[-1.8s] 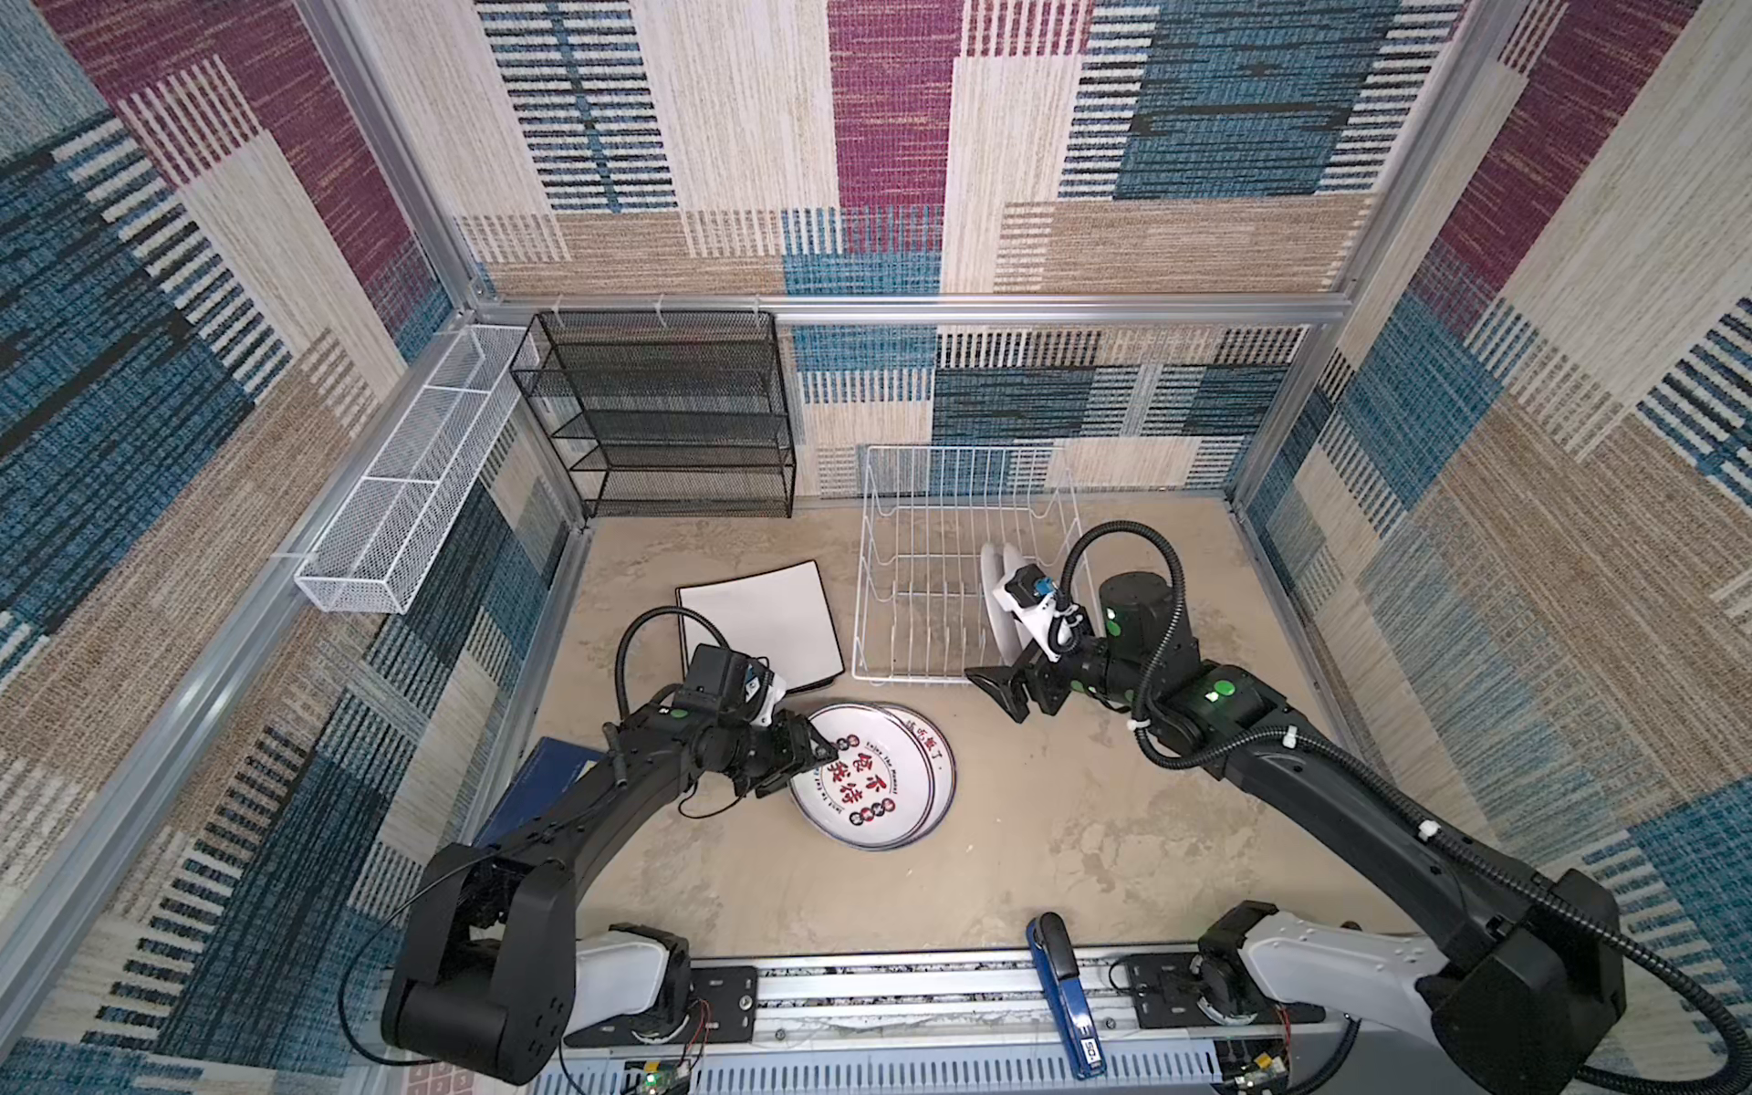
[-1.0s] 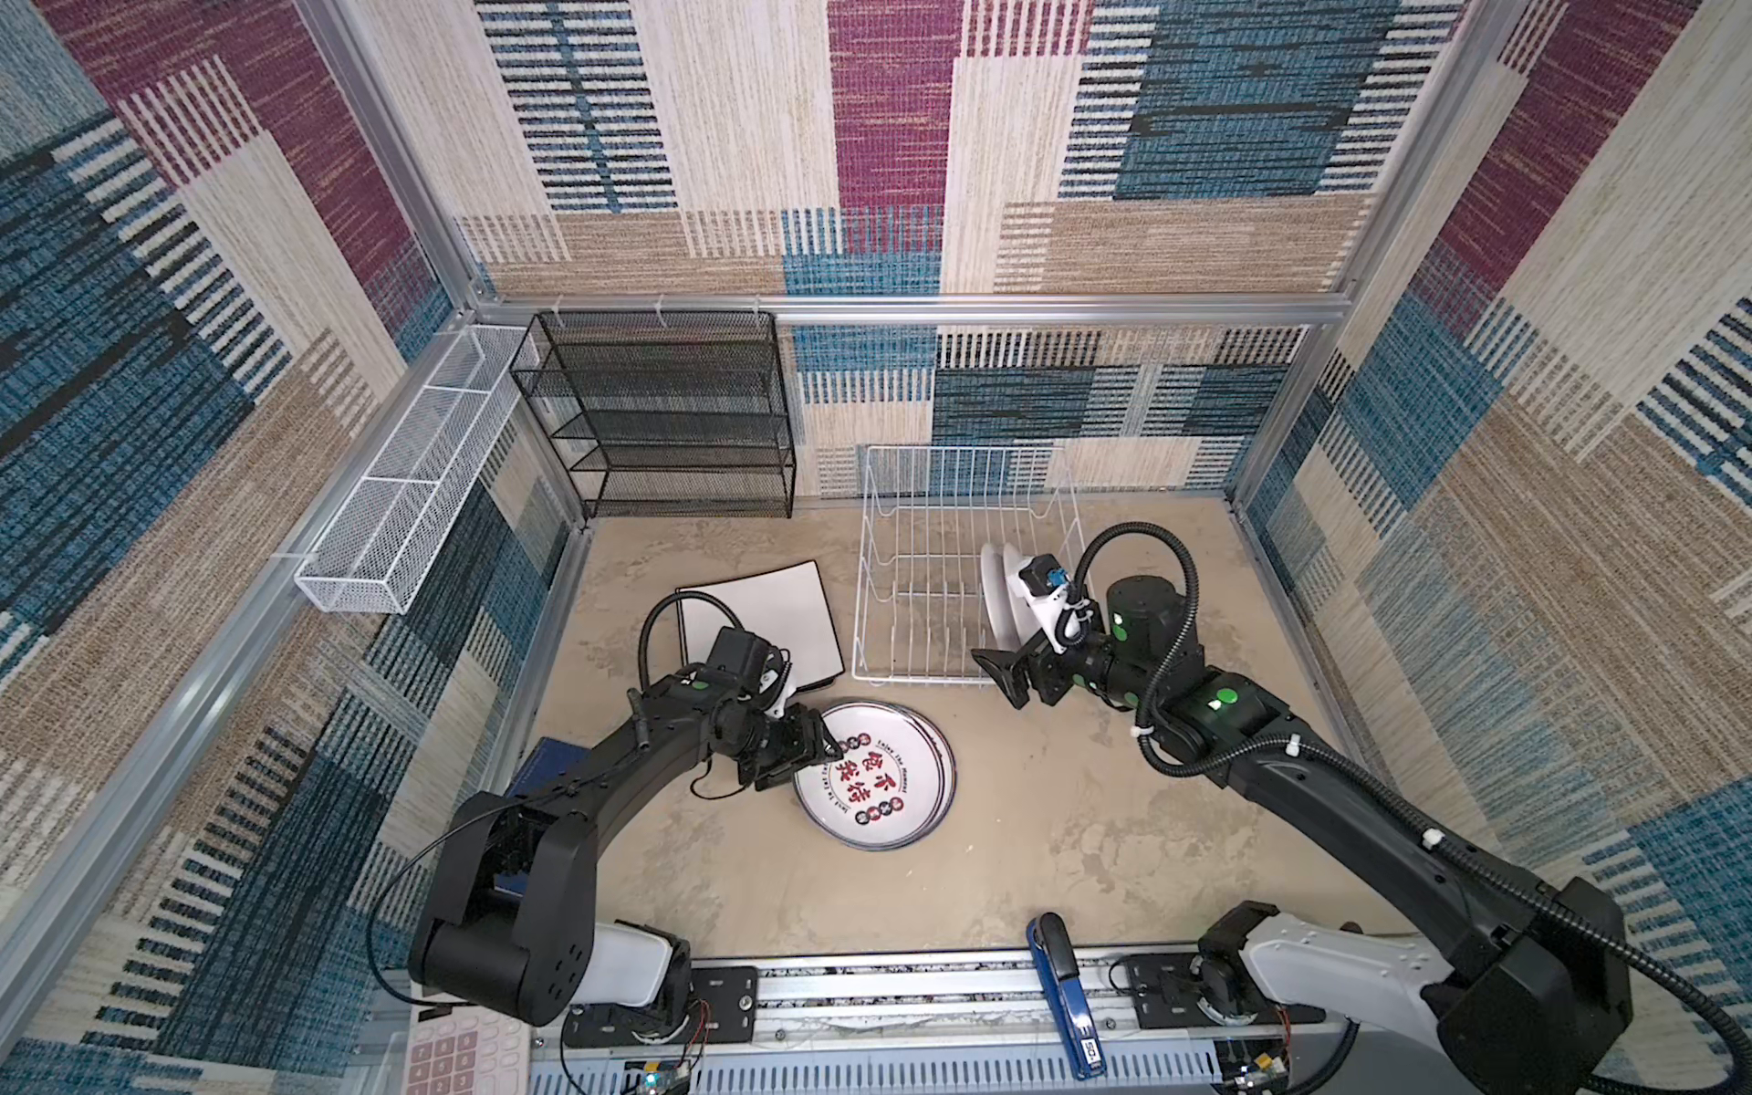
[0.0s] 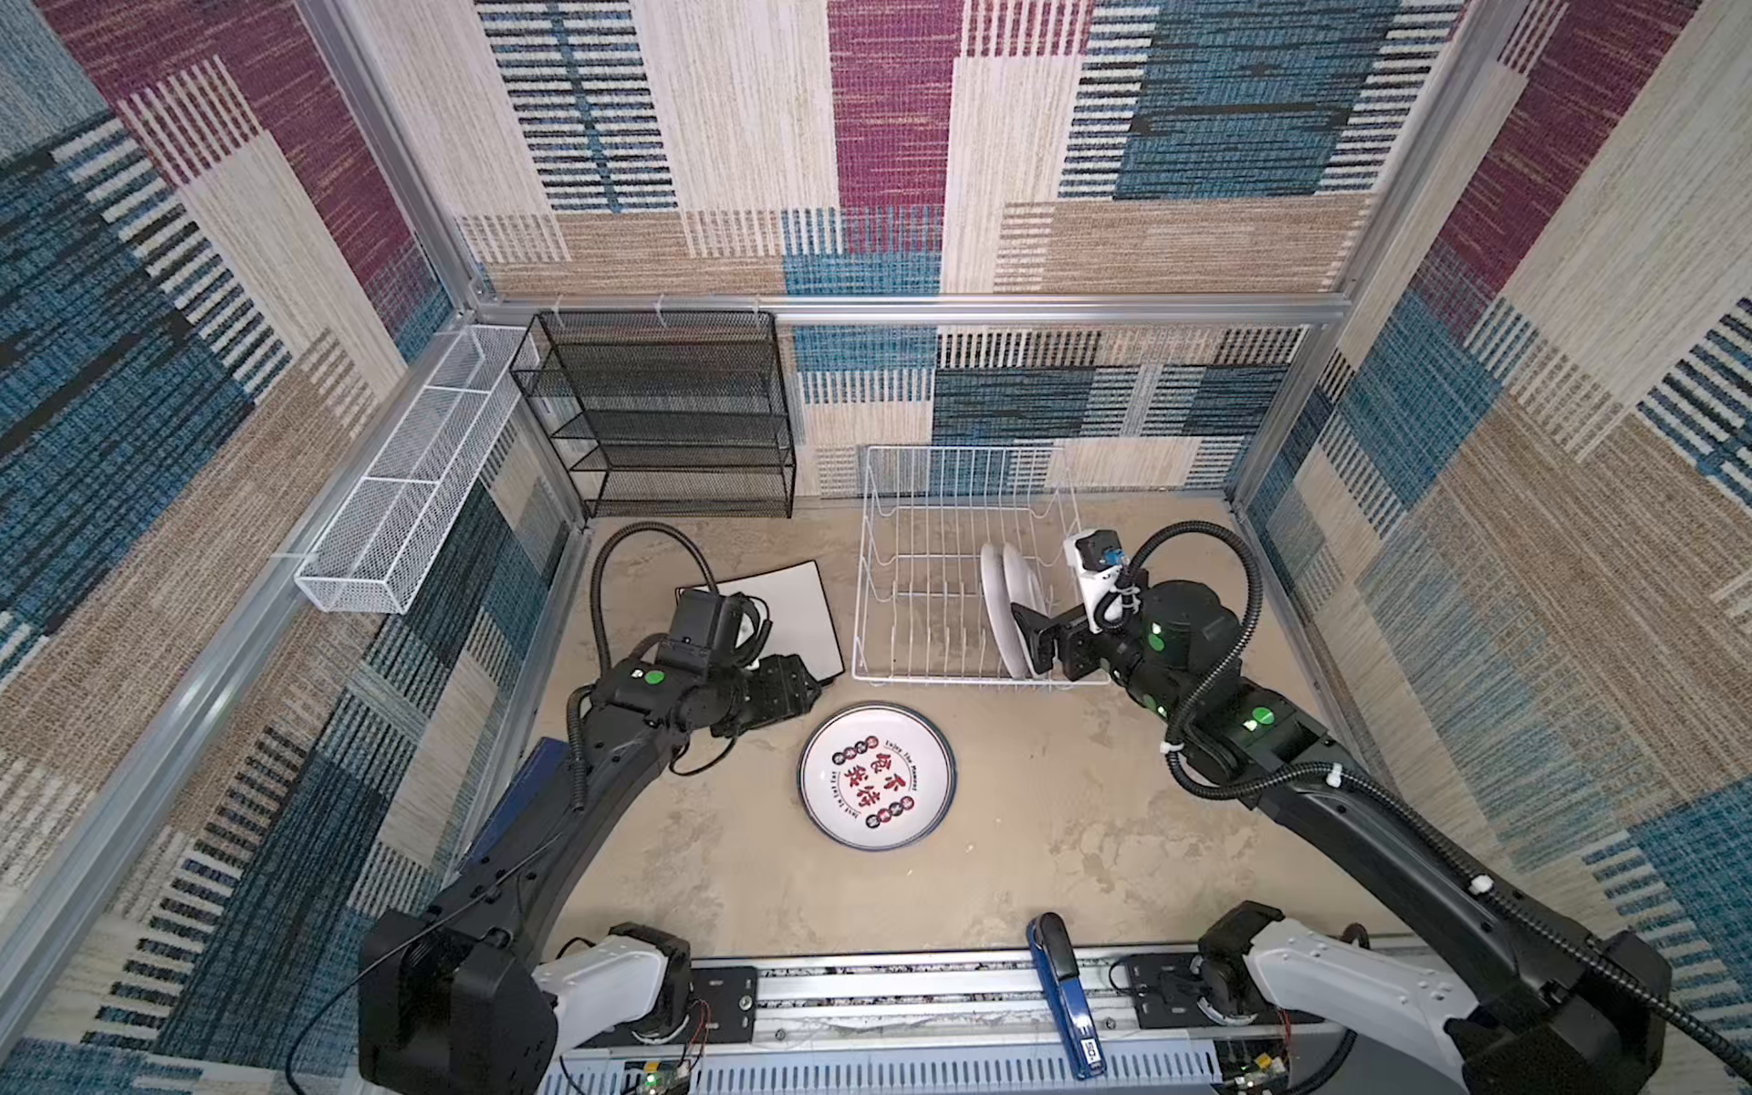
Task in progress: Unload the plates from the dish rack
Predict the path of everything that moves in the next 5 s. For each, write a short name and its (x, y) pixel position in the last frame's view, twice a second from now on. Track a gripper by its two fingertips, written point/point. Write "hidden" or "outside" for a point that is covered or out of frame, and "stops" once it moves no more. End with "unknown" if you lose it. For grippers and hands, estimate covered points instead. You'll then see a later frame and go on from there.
white plate with black emblem: (1002, 608) (1002, 608) (1002, 608) (1002, 608) (1004, 608) (1010, 608) (1013, 606) (1008, 594) (996, 578) (970, 552) (919, 511)
robot's left gripper: (773, 705)/(819, 690) (837, 604)/(883, 596) (937, 605)/(978, 601) (969, 605)/(999, 600) (995, 611)/(1009, 606) (1012, 603)/(1016, 602) (1018, 598)/(1022, 597) (1015, 590)/(1020, 588) (1006, 576)/(1010, 574) (983, 559)/(987, 559) (924, 536)/(929, 537)
robot's right gripper: (1013, 607)/(1084, 573) (1026, 604)/(1095, 579) (1053, 608)/(1119, 593) (1063, 604)/(1130, 589) (1073, 597)/(1142, 583) (1071, 596)/(1141, 582) (1070, 586)/(1139, 572) (1073, 582)/(1142, 568) (1071, 577)/(1140, 563) (1066, 574)/(1132, 562) (1050, 537)/(1107, 532)

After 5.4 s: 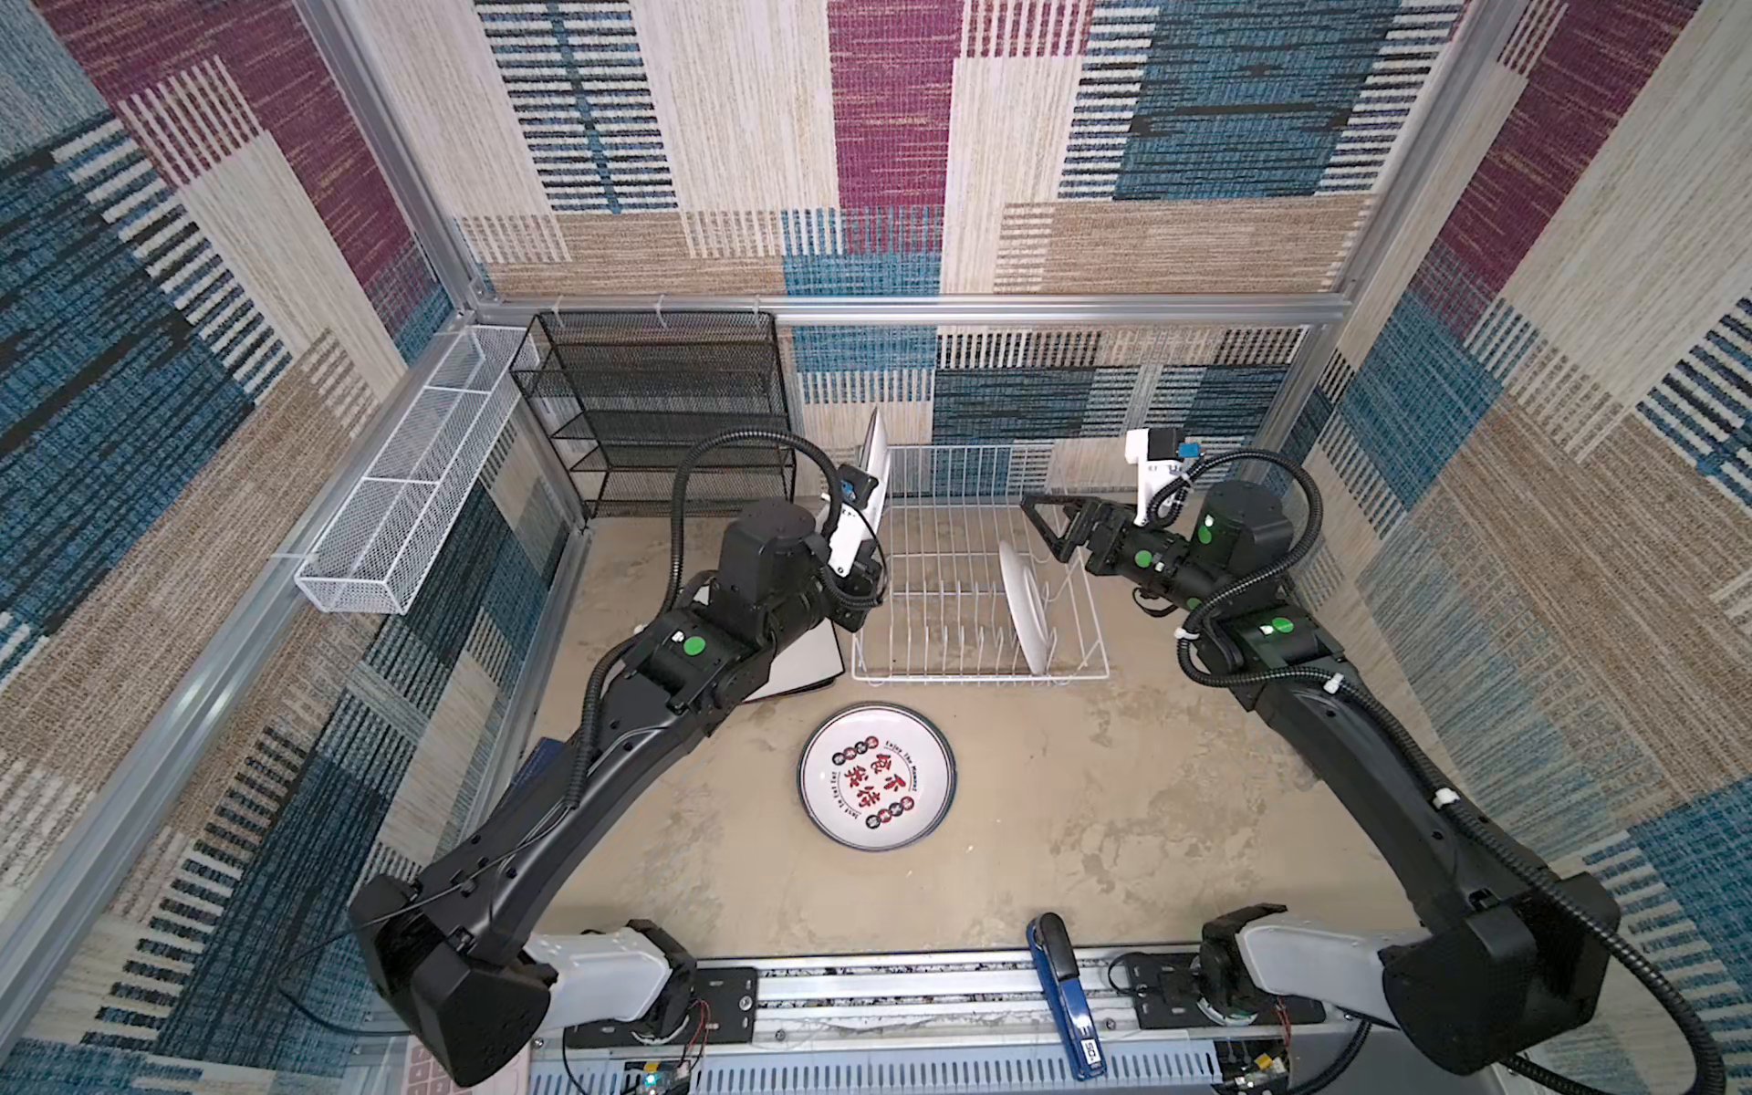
white plate with black emblem: (873, 487) (879, 528) (884, 564) (884, 580) (880, 585) (875, 582) (886, 549) (900, 514) (906, 517) (904, 527) (897, 535)
robot's left gripper: (868, 541)/(873, 544) (862, 593)/(866, 598) (864, 615)/(866, 620) (862, 624)/(862, 629) (856, 627)/(856, 632) (855, 620)/(855, 634) (839, 582)/(856, 637) (795, 541)/(867, 605) (771, 514)/(844, 528) (812, 545)/(847, 531) (837, 549)/(851, 542)
robot's right gripper: (1026, 499)/(1065, 505) (992, 475)/(1019, 487) (939, 533)/(968, 545) (927, 570)/(948, 579) (931, 576)/(940, 581) (935, 578)/(938, 580) (946, 552)/(949, 554) (959, 515)/(961, 517) (965, 521)/(968, 522) (966, 526)/(968, 527) (954, 533)/(956, 534)

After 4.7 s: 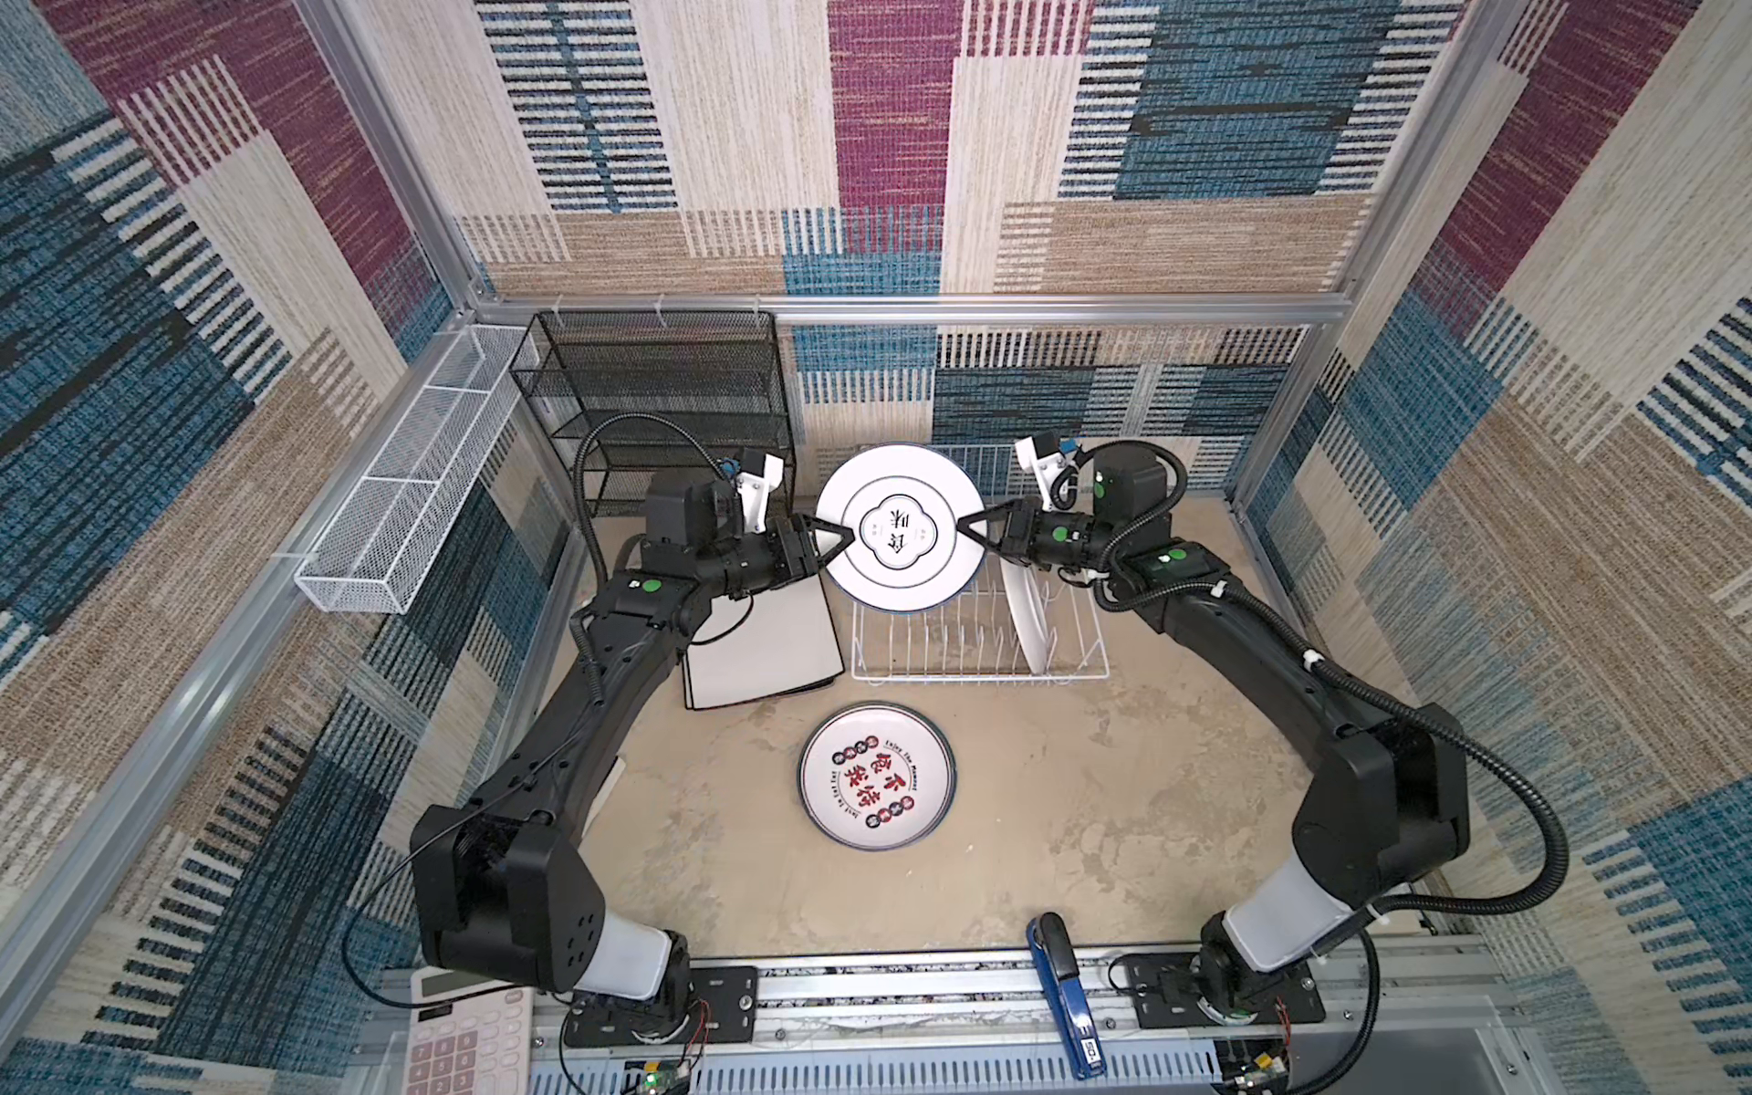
white plate with black emblem: (901, 528) (895, 539) (895, 546) (891, 550) (880, 614) (867, 694) (863, 755) (866, 765) stops
robot's left gripper: (828, 546)/(851, 535) (841, 552)/(849, 548) (842, 559)/(844, 557) (837, 555)/(839, 553) (823, 614)/(826, 612) (810, 708)/(813, 706) (806, 765)/(809, 763) (815, 776)/(818, 773) (827, 775)/(830, 773) (813, 783)/(840, 762) (791, 780)/(826, 760)
robot's right gripper: (959, 524)/(961, 526) (953, 534)/(955, 535) (951, 537)/(955, 540) (963, 513)/(997, 518) (994, 550)/(1045, 516) (977, 629)/(1022, 568) (968, 680)/(1007, 614) (963, 681)/(1002, 616) (963, 672)/(1005, 609) stops

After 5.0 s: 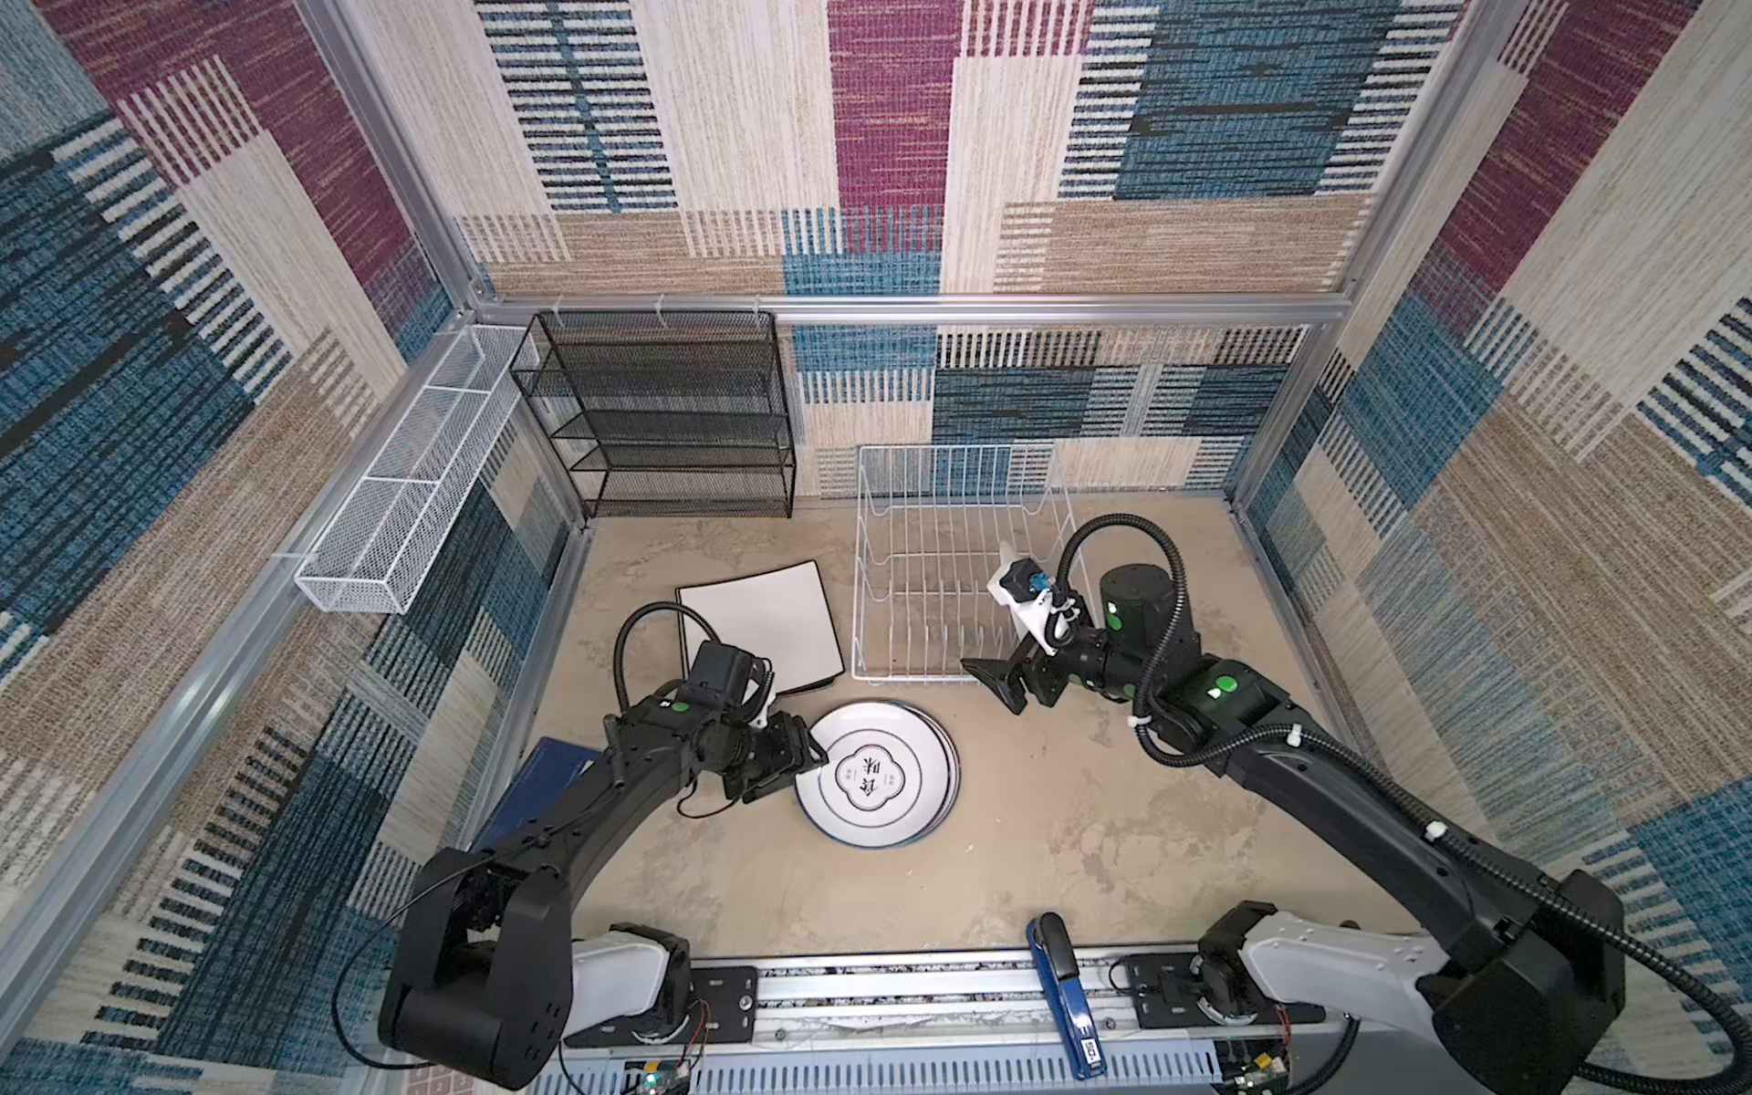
white plate with orange sunburst: (1024, 605) (1024, 605) (1024, 605) (1024, 605) (1024, 605) (1024, 605) (1024, 605) (1024, 605) (1022, 598) (1019, 576) (991, 543)
robot's left gripper: (791, 780)/(826, 760) (795, 773)/(834, 754) (795, 661)/(842, 647) (896, 588)/(947, 584) (978, 587)/(1026, 585) (1008, 601)/(1047, 597) (1020, 603)/(1036, 600) (1026, 601)/(1032, 599) (1027, 598)/(1031, 597) (1031, 573)/(1035, 571) (995, 547)/(1000, 547)
robot's right gripper: (964, 662)/(1007, 601) (963, 663)/(1007, 601) (987, 634)/(1046, 583) (1053, 631)/(1121, 608) (1085, 639)/(1150, 631) (1091, 636)/(1154, 629) (1090, 633)/(1153, 626) (1089, 631)/(1153, 624) (1089, 628)/(1153, 621) (1088, 613)/(1151, 607) (1080, 572)/(1136, 573)

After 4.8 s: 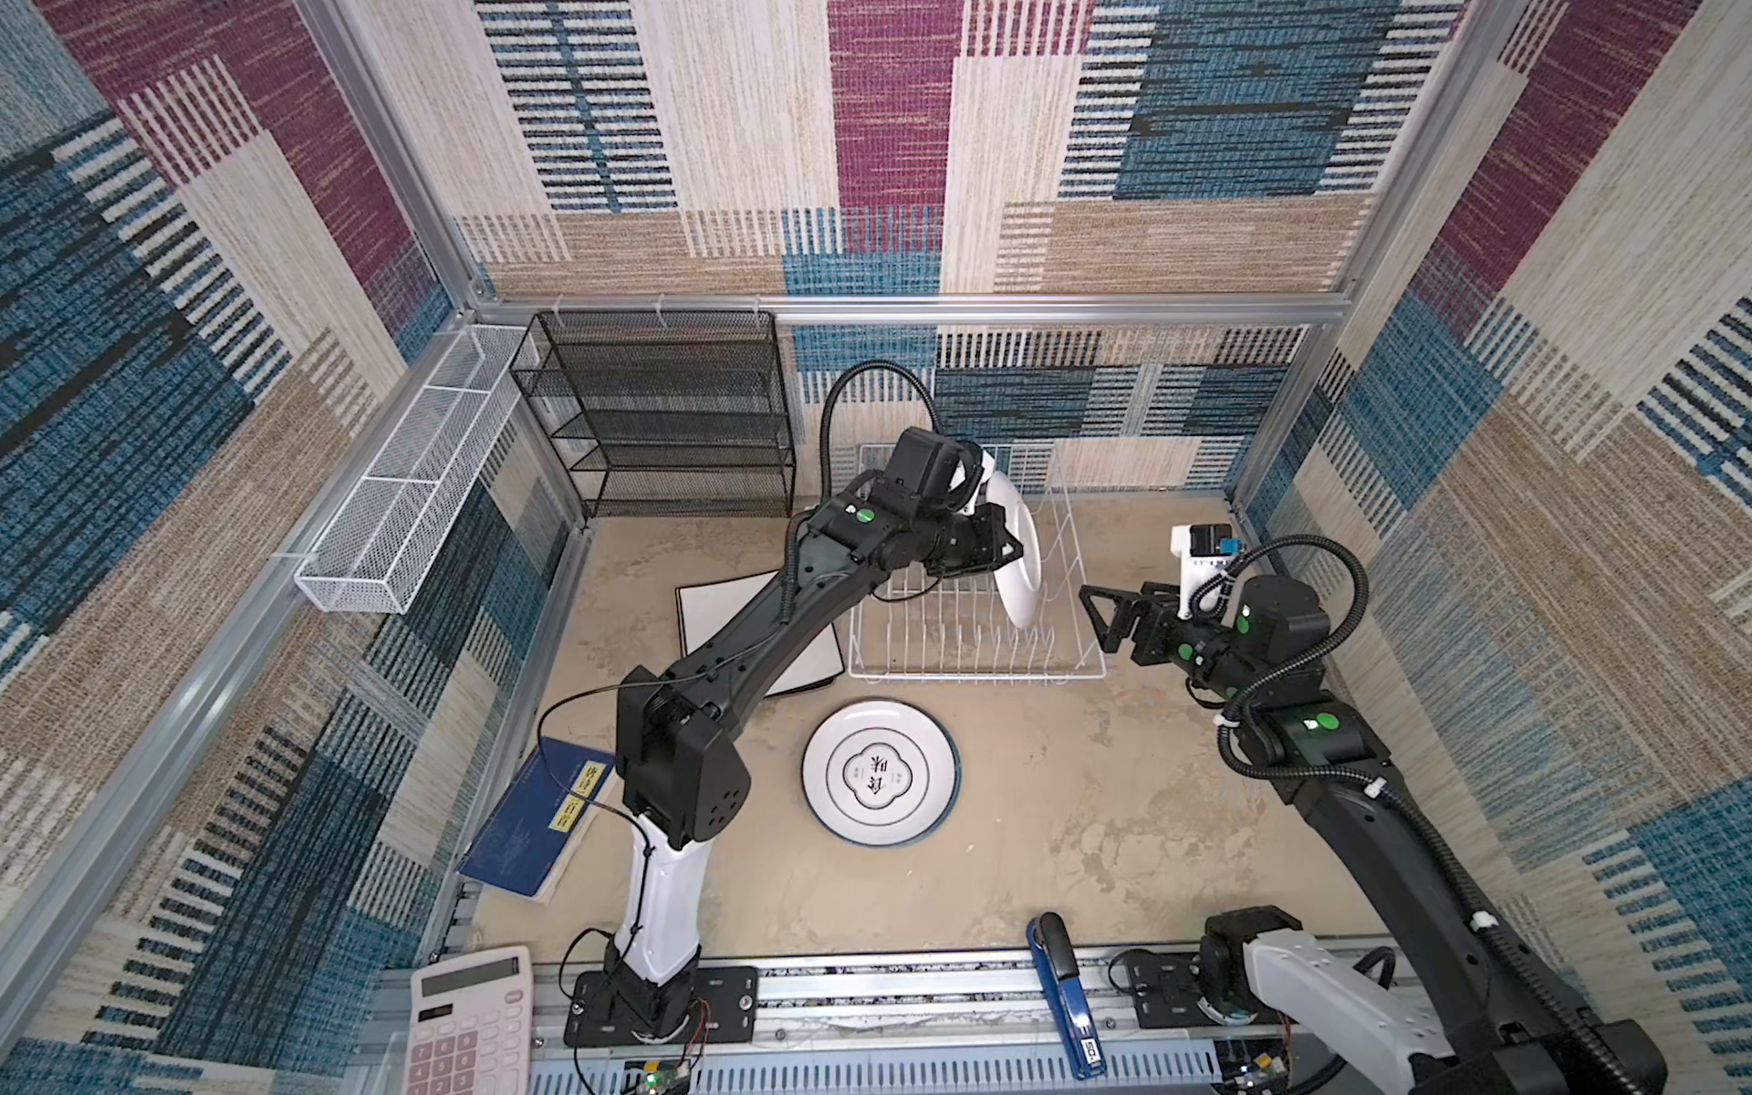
white plate with orange sunburst: (1010, 550) (953, 530) (924, 541) (908, 566) (904, 578) (903, 582) (905, 583) (912, 566) (921, 538) (930, 518) (935, 519)
robot's left gripper: (1016, 551)/(1021, 550) (945, 567)/(950, 569) (908, 593)/(913, 597) (883, 616)/(885, 622) (881, 628)/(882, 634) (878, 630)/(878, 635) (878, 624)/(878, 629) (881, 623)/(881, 627) (869, 580)/(890, 632) (840, 567)/(903, 627) (804, 534)/(859, 541)
robot's right gripper: (1083, 590)/(1142, 588) (1070, 535)/(1118, 541) (1039, 502)/(1073, 512) (995, 506)/(1029, 520) (956, 531)/(989, 543) (951, 557)/(972, 566) (955, 570)/(966, 574) (962, 570)/(964, 571) (979, 535)/(982, 537) (993, 506)/(995, 507) (996, 514)/(999, 515)

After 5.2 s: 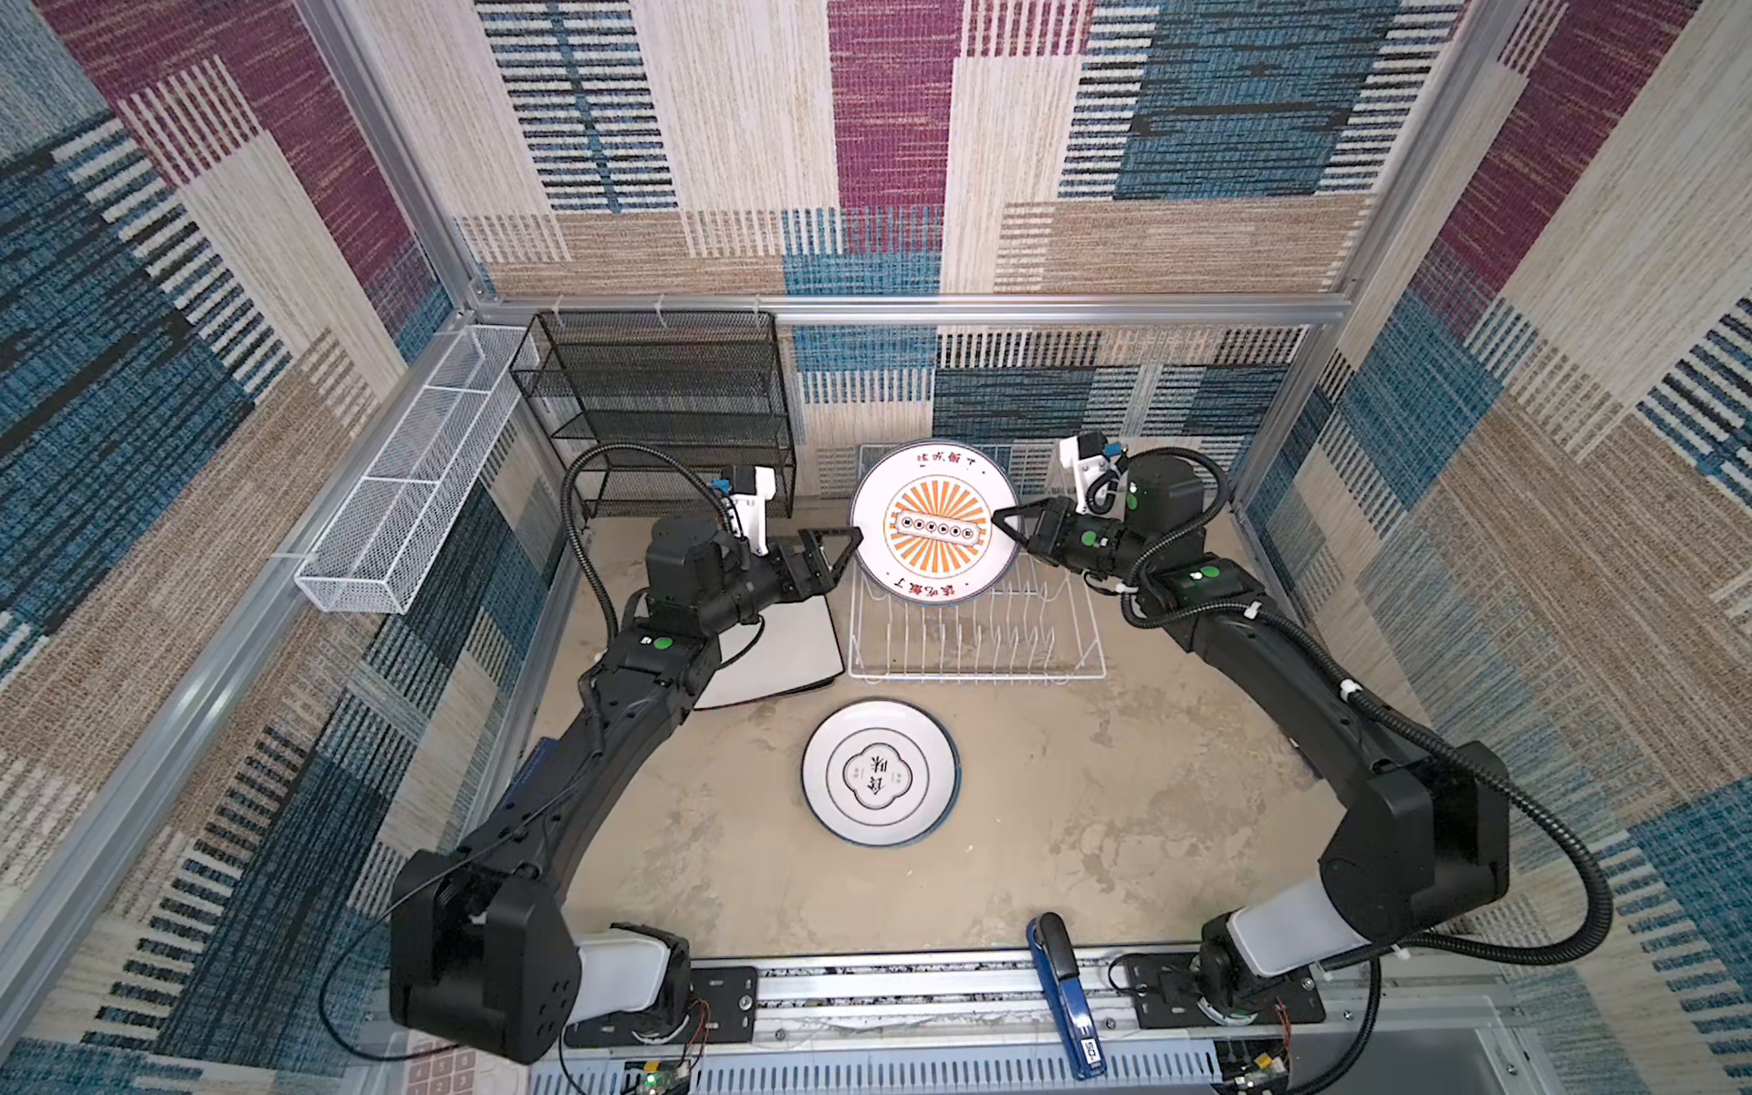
white plate with orange sunburst: (936, 523) (928, 539) (925, 544) (920, 550) (917, 553) (884, 569) (865, 674) (866, 747) (868, 772) stops
robot's left gripper: (820, 541)/(860, 534) (866, 552)/(876, 546) (866, 557)/(870, 555) (867, 562)/(869, 560) (859, 563)/(862, 561) (824, 579)/(828, 577) (807, 680)/(810, 678) (803, 766)/(807, 765) (813, 771)/(816, 769) (819, 767)/(824, 764) (806, 765)/(826, 753)
robot's right gripper: (994, 516)/(997, 518) (985, 530)/(987, 532) (979, 531)/(982, 532) (976, 537)/(979, 538) (978, 523)/(1004, 529) (993, 563)/(1039, 538) (984, 644)/(1023, 586) (985, 676)/(1023, 618) stops

